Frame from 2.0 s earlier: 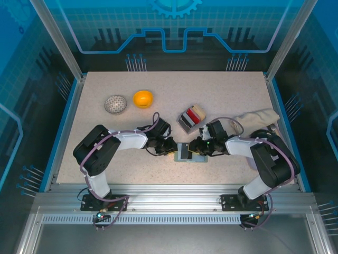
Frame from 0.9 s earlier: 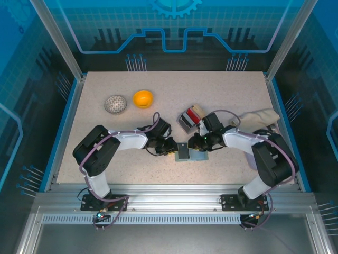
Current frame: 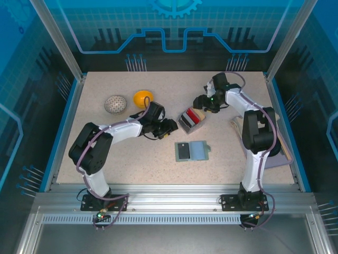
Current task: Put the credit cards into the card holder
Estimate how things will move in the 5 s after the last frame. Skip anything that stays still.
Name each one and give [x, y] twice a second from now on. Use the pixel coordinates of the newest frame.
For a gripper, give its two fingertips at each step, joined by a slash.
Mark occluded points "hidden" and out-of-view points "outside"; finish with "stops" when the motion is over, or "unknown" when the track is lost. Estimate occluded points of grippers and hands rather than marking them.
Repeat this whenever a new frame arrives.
robot's left gripper: [169, 134]/[176, 130] [172, 127]/[179, 121] [174, 127]/[180, 122] [174, 127]/[180, 122] [175, 127]/[180, 122] [175, 126]/[180, 122] [175, 126]/[180, 122] [175, 126]/[180, 122] [175, 126]/[180, 122] [171, 128]/[178, 123] [177, 113]/[184, 105]
robot's right gripper: [194, 108]/[204, 110] [192, 113]/[200, 116] [195, 114]/[206, 114] [195, 113]/[205, 110] [196, 116]/[206, 112] [196, 116]/[204, 112] [197, 115]/[203, 112] [198, 114]/[201, 112] [199, 111]/[200, 110] [199, 108]/[199, 108] [201, 107]/[201, 107]

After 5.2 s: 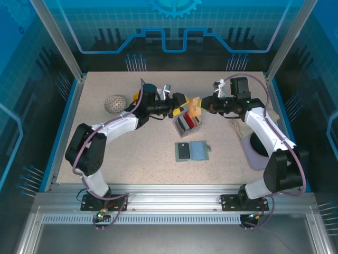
gold credit card: [195, 107] [195, 106] [194, 105] [197, 132] [202, 143] [205, 146] [205, 147] [202, 147] [197, 145] [190, 144] [188, 146]
robot's left gripper: [183, 109]/[189, 101] [190, 105]/[190, 104] [189, 104]/[190, 104] [174, 128]/[182, 124] [170, 151]/[180, 148] [170, 153]/[179, 151] [171, 154]/[178, 151] [172, 154]/[178, 151] [172, 154]/[178, 151] [172, 153]/[178, 151] [166, 150]/[176, 146]
robot's right gripper: [199, 105]/[199, 105] [199, 105]/[199, 105] [199, 105]/[199, 105] [201, 128]/[201, 128] [205, 144]/[205, 144] [207, 144]/[207, 144] [207, 145]/[207, 145] [204, 145]/[204, 145] [198, 144]/[198, 144] [193, 142]/[193, 142] [189, 145]/[189, 145]

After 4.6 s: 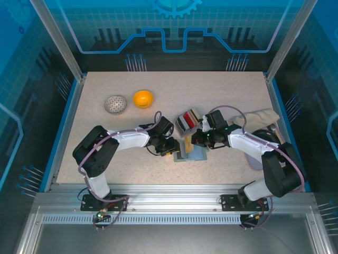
gold credit card: [189, 144] [187, 147] [189, 148] [189, 149] [185, 150] [182, 151] stops
robot's left gripper: [171, 153]/[178, 151] [167, 149]/[176, 146] [171, 151]/[179, 148] [172, 151]/[177, 149] [172, 151]/[177, 149] [172, 151]/[177, 149] [172, 151]/[177, 149] [172, 151]/[177, 149] [170, 147]/[176, 145] [168, 134]/[175, 131] [173, 127]/[179, 123]
robot's right gripper: [192, 142]/[192, 142] [190, 144]/[190, 144] [194, 146]/[194, 146] [192, 148]/[192, 148] [189, 149]/[189, 149] [186, 149]/[189, 150] [186, 150]/[188, 150] [183, 148]/[185, 149] [195, 124]/[203, 124] [192, 120]/[200, 119] [189, 120]/[195, 118]

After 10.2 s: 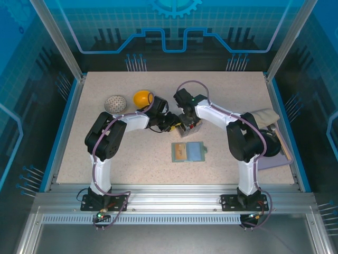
red credit card with gold lettering: [189, 120] [189, 120] [189, 120] [189, 120] [191, 116] [193, 112] [189, 106] [189, 104] stops
red credit card with black stripe: [189, 120] [189, 120] [189, 120] [190, 120] [191, 116] [193, 112] [189, 106] [189, 104] stops
robot's left gripper: [176, 127]/[179, 124] [176, 127]/[179, 124] [176, 127]/[179, 124] [176, 127]/[179, 124] [173, 125]/[180, 119] [176, 116]/[181, 106] [186, 107]/[189, 99] [189, 103]/[189, 103] stops
robot's right gripper: [189, 122]/[193, 119] [191, 120]/[193, 118] [192, 118]/[192, 118] [192, 116]/[192, 116] [194, 114]/[195, 114] [197, 110]/[197, 110] [194, 104]/[194, 104] [194, 104]/[195, 105] stops

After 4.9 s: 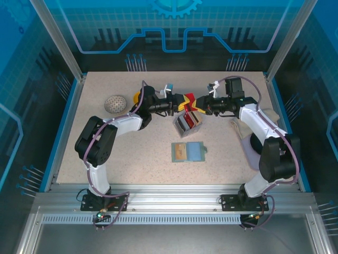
red credit card with gold lettering: [190, 102] [188, 103] [182, 107] [177, 114] [176, 117] [178, 116] [184, 110] [189, 107] [192, 108] [198, 140] [201, 146]
red credit card with black stripe: [191, 102] [193, 101] [194, 104] [191, 113] [189, 119] stops
robot's left gripper: [189, 103]/[189, 101] [188, 102]/[189, 100] [181, 107]/[181, 106] [174, 115]/[174, 115] [173, 116]/[174, 116] [175, 116]/[175, 116] [185, 107]/[186, 107] [188, 106]/[189, 106] [185, 113]/[188, 108] [170, 138]/[178, 134] [170, 149]/[178, 145]
robot's right gripper: [193, 106]/[195, 108] [195, 105]/[197, 106] [200, 104]/[201, 105] [191, 118]/[191, 118] [191, 120]/[193, 119] [192, 117]/[196, 116] [193, 108]/[197, 110] [191, 107]/[192, 108] [195, 109]/[195, 109] [200, 140]/[200, 140] [203, 146]/[203, 146]

